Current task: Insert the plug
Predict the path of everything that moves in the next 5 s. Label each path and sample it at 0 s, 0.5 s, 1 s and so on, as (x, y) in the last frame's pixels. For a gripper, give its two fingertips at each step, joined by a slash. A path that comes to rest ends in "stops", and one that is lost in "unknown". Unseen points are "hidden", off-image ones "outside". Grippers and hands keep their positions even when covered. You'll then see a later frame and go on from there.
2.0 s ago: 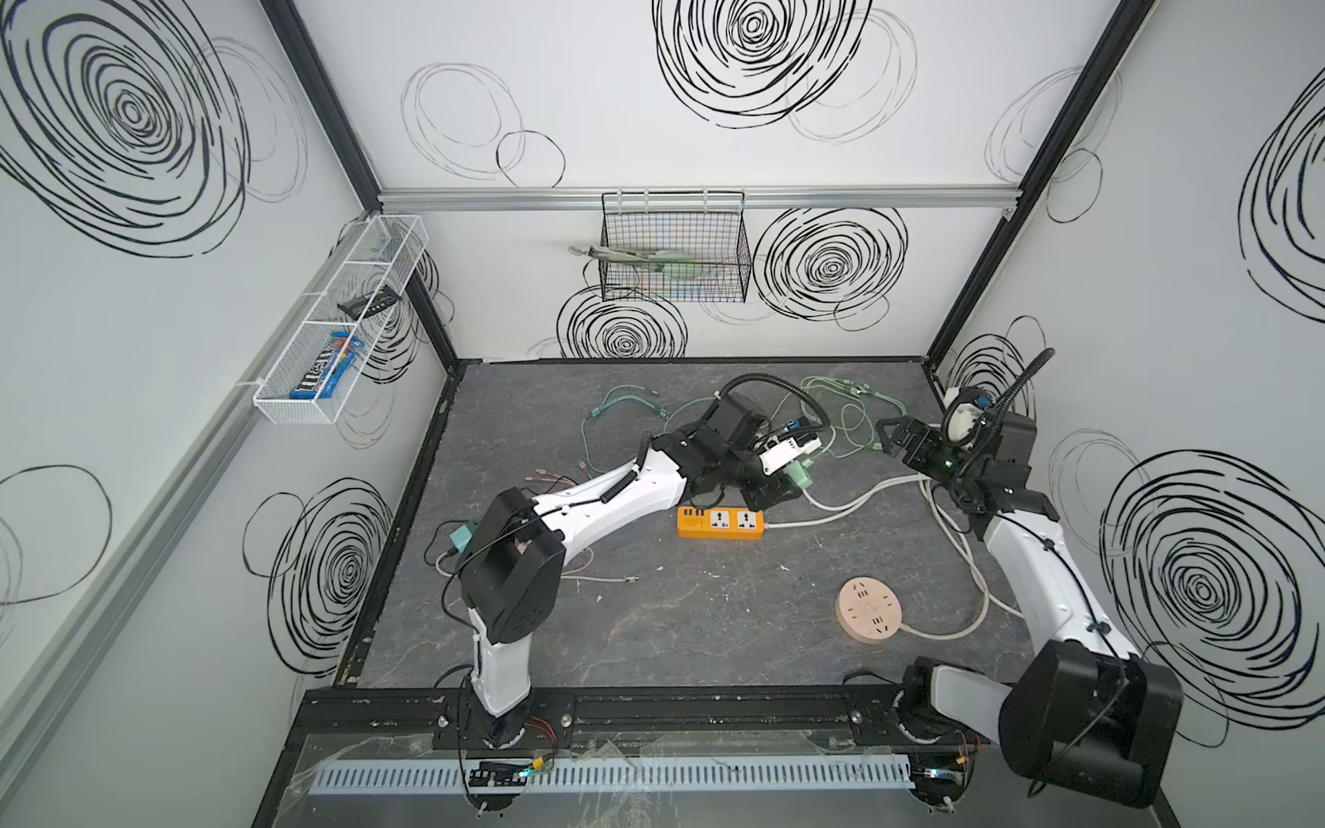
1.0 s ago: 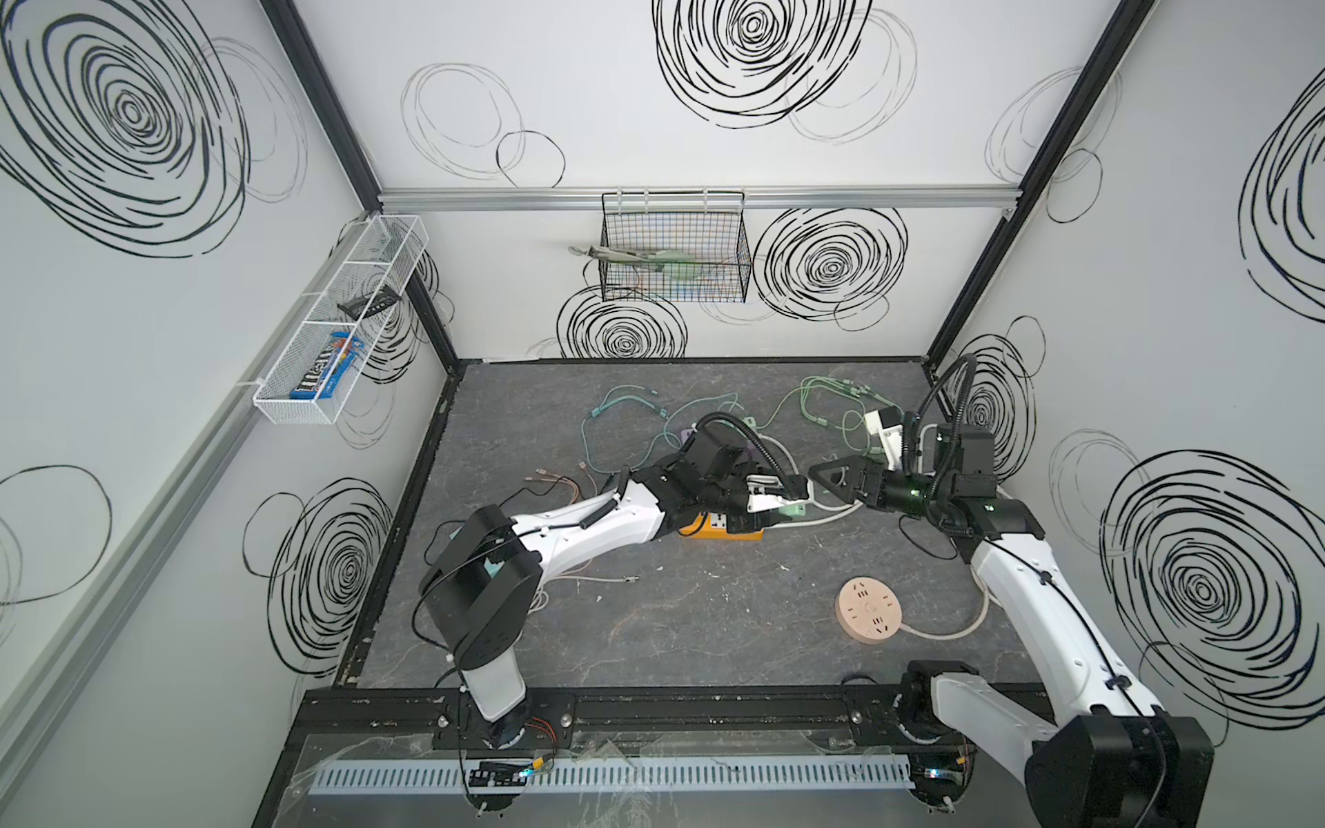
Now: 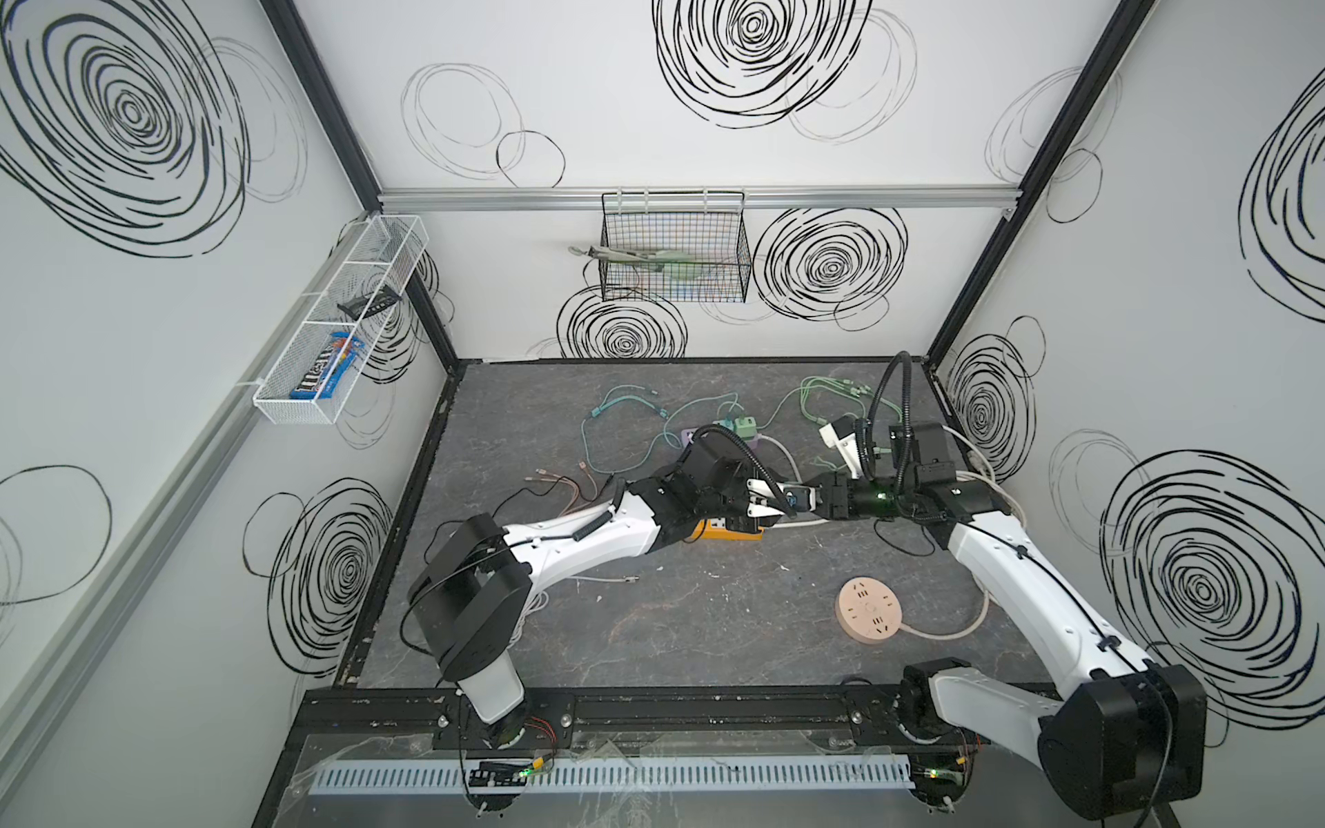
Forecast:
green plug adapter: (799, 499) (799, 497) (793, 468) (789, 474) (767, 509) (749, 519) stops
robot's left gripper: (788, 482)/(788, 507) (783, 467)/(789, 514) (721, 437)/(757, 482) (666, 442)/(712, 474) (609, 450)/(660, 465) (599, 460)/(648, 472) stops
robot's right gripper: (787, 497)/(796, 497) (788, 496)/(795, 495) (795, 472)/(803, 469) (785, 477)/(793, 470) (769, 519)/(772, 508) (756, 523)/(755, 511) stops

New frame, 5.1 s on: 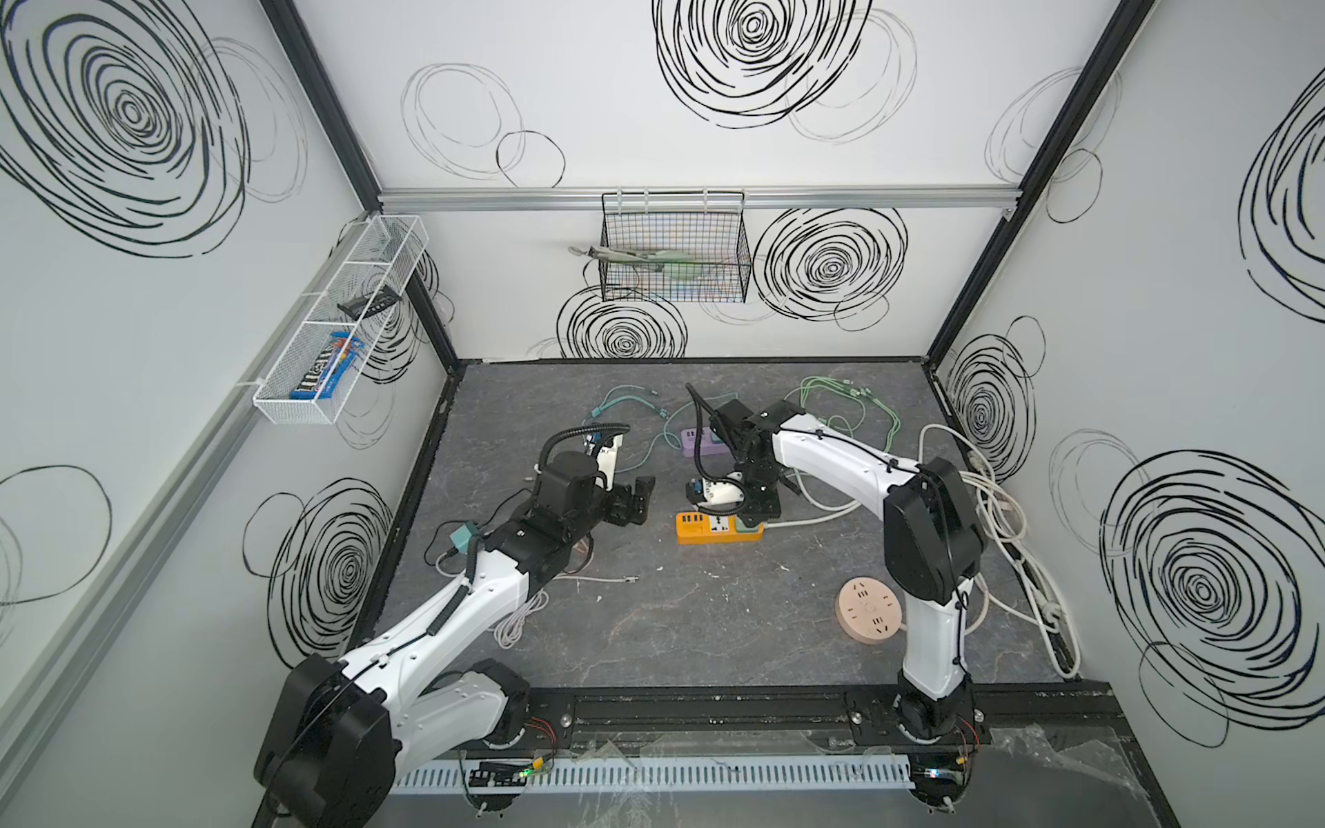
pink plug adapter with cable: hidden hidden hidden hidden hidden hidden hidden (544, 549) (590, 522) (672, 501) (657, 502)
robot's left gripper: (606, 467)/(652, 479) (598, 467)/(646, 477) (557, 469)/(607, 466) (534, 483)/(584, 470) (536, 527)/(582, 511) (568, 540)/(587, 532) (579, 470)/(580, 470) (635, 427)/(636, 427) (687, 373)/(688, 373) (698, 344)/(699, 344) (568, 421)/(569, 421)
robot's right gripper: (749, 525)/(747, 514) (748, 526)/(747, 513) (750, 545)/(751, 499) (760, 528)/(770, 477) (774, 462)/(814, 422) (796, 427)/(849, 402) (807, 406)/(864, 391) (800, 408)/(856, 392) (795, 413)/(849, 395) (788, 417)/(840, 394) (738, 454)/(779, 417)

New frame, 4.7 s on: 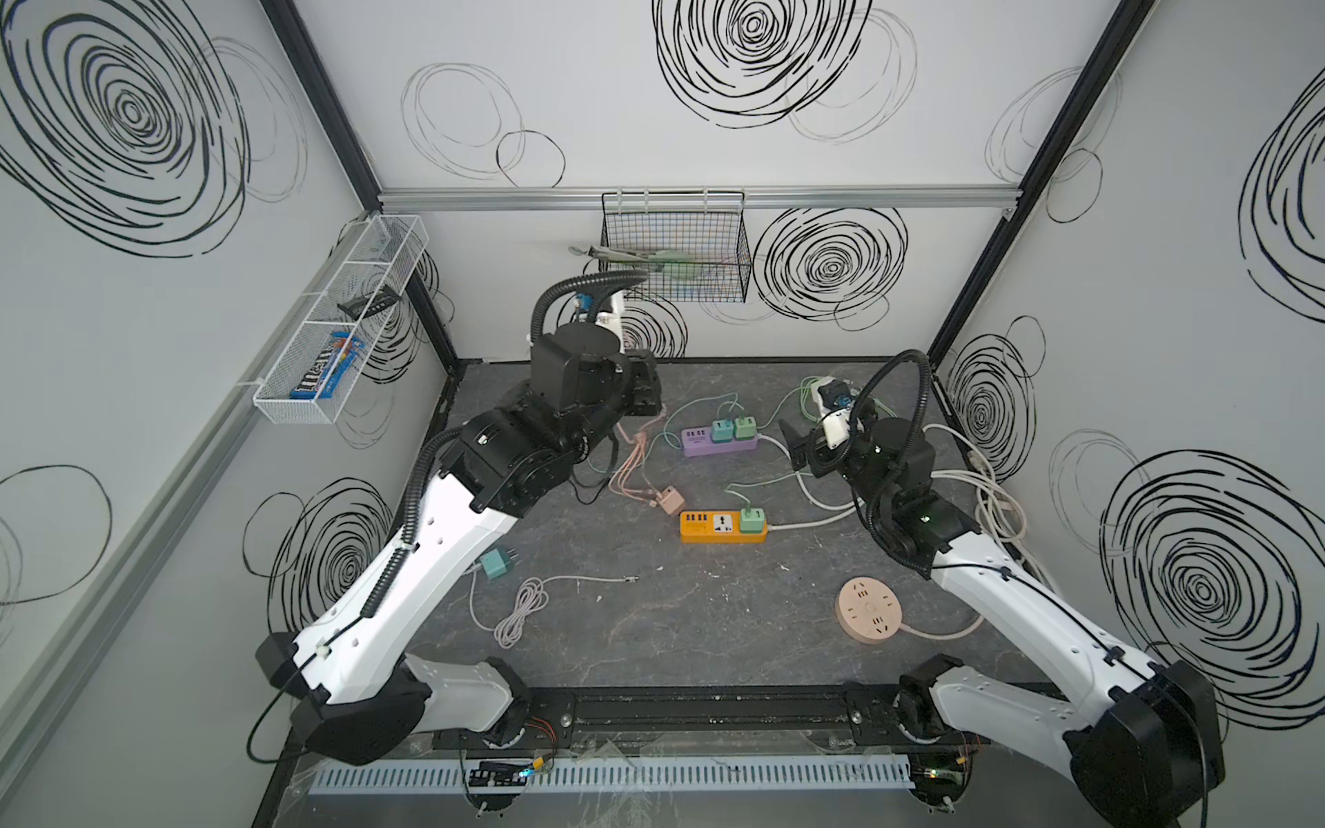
pink plug adapter with cable: (671, 501) (648, 503) (648, 503) (646, 503) (644, 503) (637, 500) (633, 503) (648, 523) stops
robot's left gripper: (644, 356)/(645, 356) (549, 439)/(549, 438) (547, 442)/(547, 441) (537, 442)/(537, 442) (532, 445)/(533, 445) (522, 445)/(523, 445) stops
robot's right gripper: (780, 422)/(829, 396) (704, 491)/(733, 445) (668, 536)/(673, 486) (657, 532)/(655, 493) (652, 520)/(647, 482) (647, 513)/(641, 471) (650, 517)/(645, 482) (660, 555)/(656, 513) (661, 541)/(656, 497) (664, 538)/(656, 498) (662, 539)/(656, 515)

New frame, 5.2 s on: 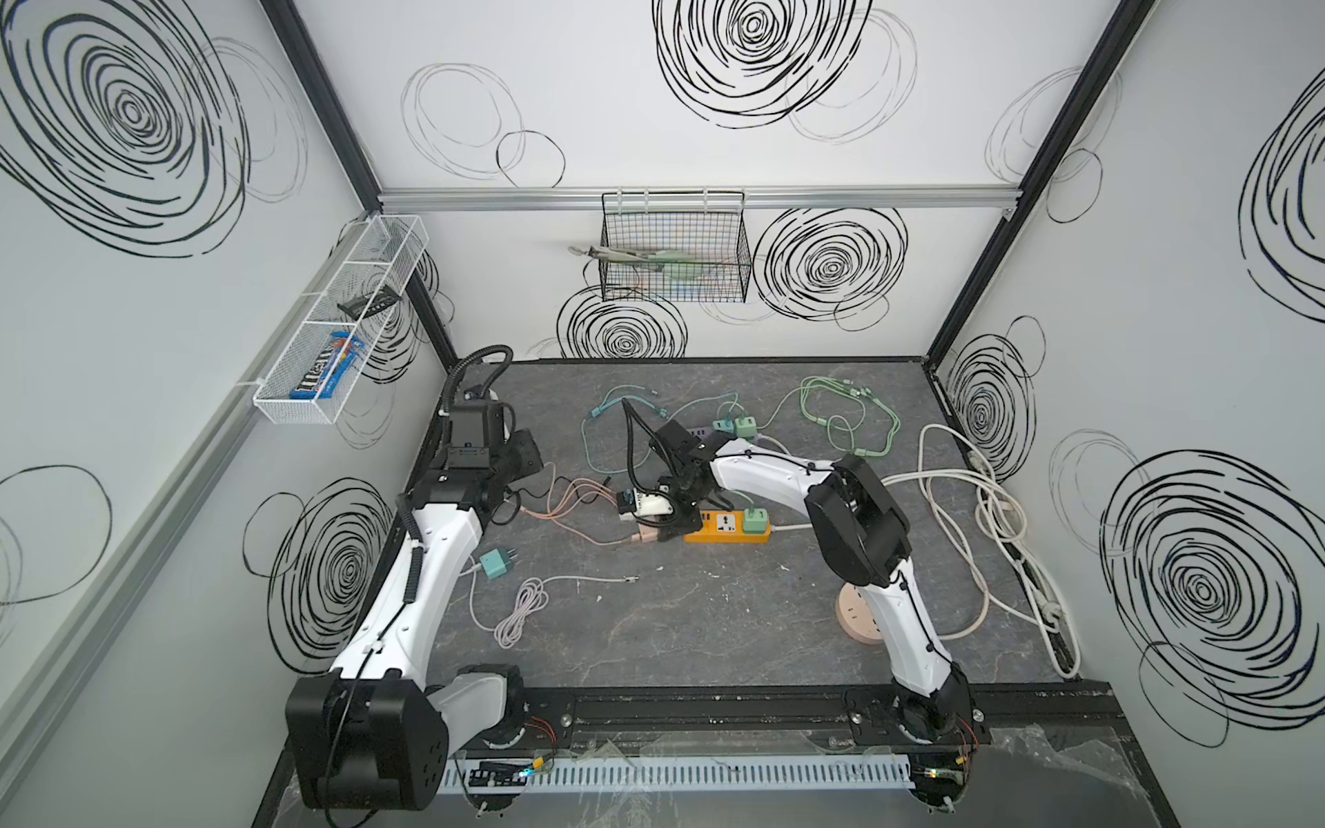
pink plug adapter with cable: (648, 532) (656, 460) (640, 464) (646, 474) (660, 493) (662, 497) (687, 492) (667, 489) (669, 480) (673, 478) (681, 470)
robot's left gripper: (520, 448)/(520, 447) (488, 291)/(489, 291) (495, 336)/(534, 322) (491, 398)/(542, 384) (524, 484)/(555, 478) (546, 512)/(561, 511) (484, 422)/(491, 419) (518, 351)/(524, 349) (486, 407)/(529, 393) (564, 418)/(614, 417) (620, 472)/(660, 479)
robot's right gripper: (662, 536)/(659, 518) (661, 474)/(667, 453) (641, 478)/(649, 460) (649, 489)/(658, 472) (669, 513)/(678, 497) (670, 511)/(680, 495) (696, 508)/(708, 495) (672, 501)/(684, 486) (671, 495)/(684, 480) (676, 492)/(689, 477) (680, 484)/(694, 468)

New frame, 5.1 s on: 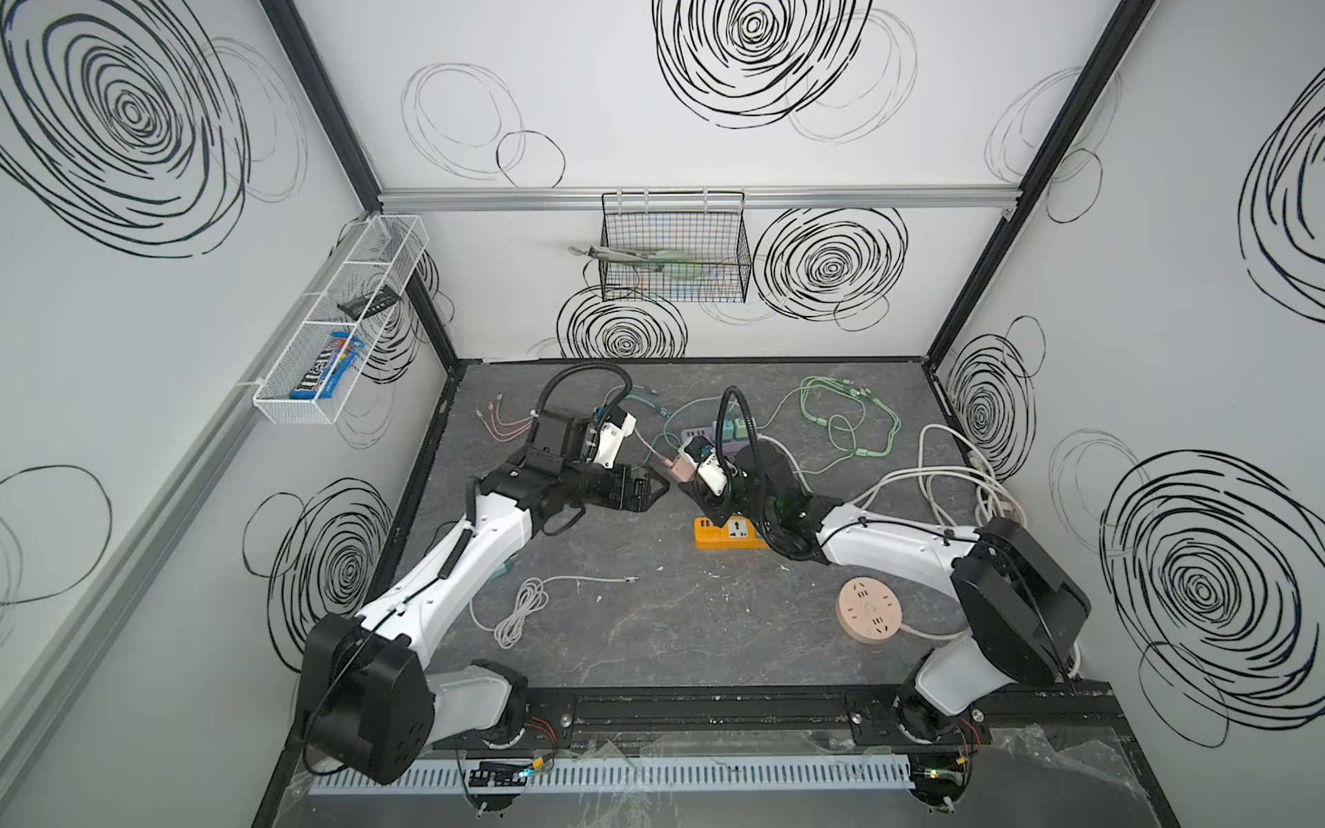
robot's left gripper: (630, 479)/(667, 486) (657, 482)/(680, 489) (672, 484)/(683, 487) (675, 491)/(683, 494) (665, 481)/(675, 485) (692, 485)/(701, 492) (721, 514)/(726, 527) (730, 520)/(733, 534) stops
robot's right gripper: (681, 485)/(694, 468) (682, 502)/(691, 480) (678, 504)/(686, 482) (678, 506)/(686, 483) (690, 524)/(712, 469) (740, 478)/(785, 448) (789, 451)/(838, 446) (808, 453)/(855, 454) stops

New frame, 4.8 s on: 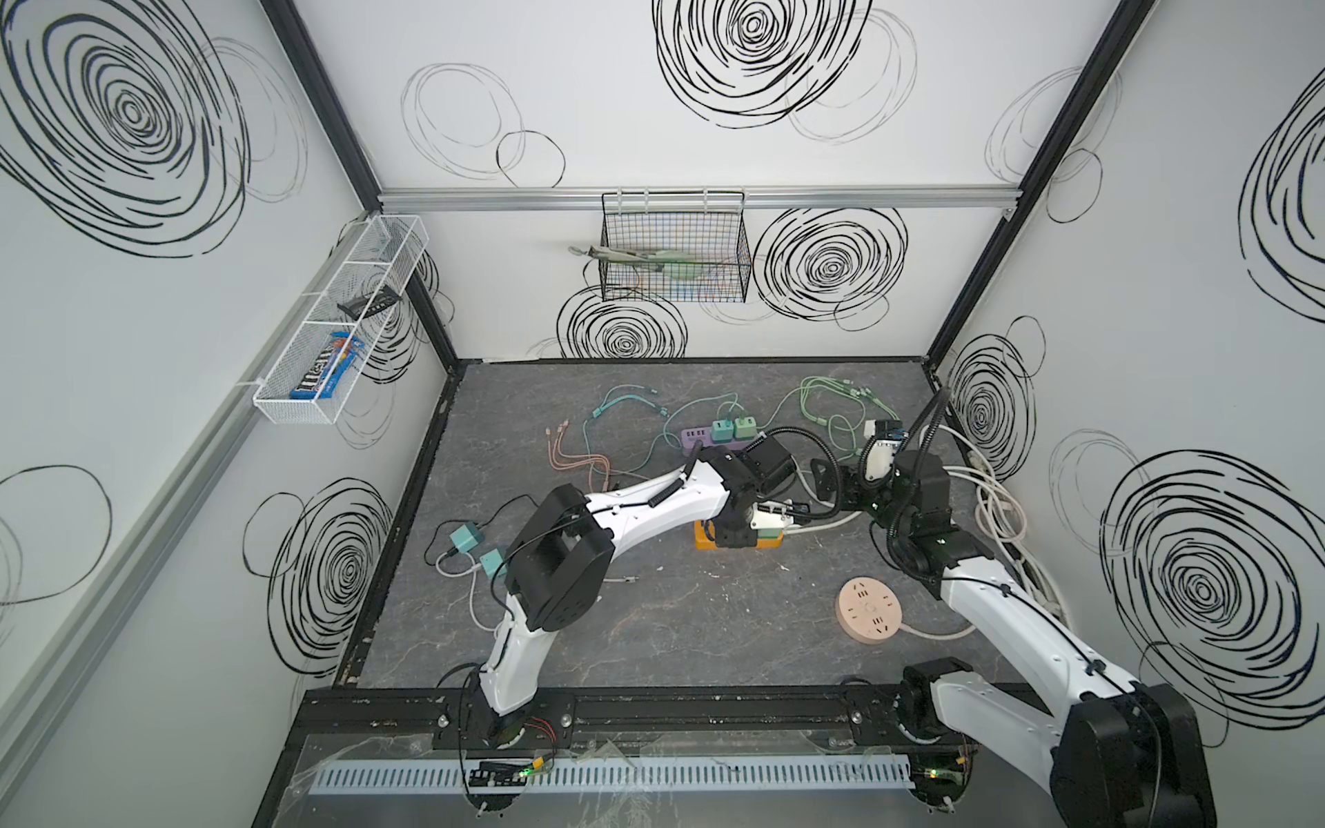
green plug adapter: (768, 526) (768, 526) (768, 526) (768, 526) (768, 526) (768, 526) (762, 514) (756, 487) (752, 466) stops
pink plug adapter with cable: hidden hidden hidden (741, 526) (741, 526) (741, 526) (735, 516) (729, 484) (725, 457) stops
orange power strip: (739, 532) (739, 532) (739, 532) (739, 532) (739, 532) (739, 532) (733, 522) (729, 493) (727, 468) stops
robot's left gripper: (741, 522)/(741, 536) (742, 522)/(742, 535) (742, 518)/(743, 537) (737, 489)/(747, 540) (691, 518)/(720, 559) (699, 563)/(705, 568) (696, 550)/(702, 553) (686, 504)/(693, 506) (684, 493)/(699, 498) (656, 458)/(694, 467) (635, 451)/(680, 457)
robot's right gripper: (813, 461)/(856, 464) (812, 462)/(855, 465) (812, 466)/(855, 470) (819, 476)/(860, 483) (806, 503)/(841, 512) (798, 546)/(804, 548) (780, 547)/(780, 548) (762, 510)/(762, 510) (761, 490)/(763, 491) (788, 487)/(823, 497) (844, 499)/(888, 521)

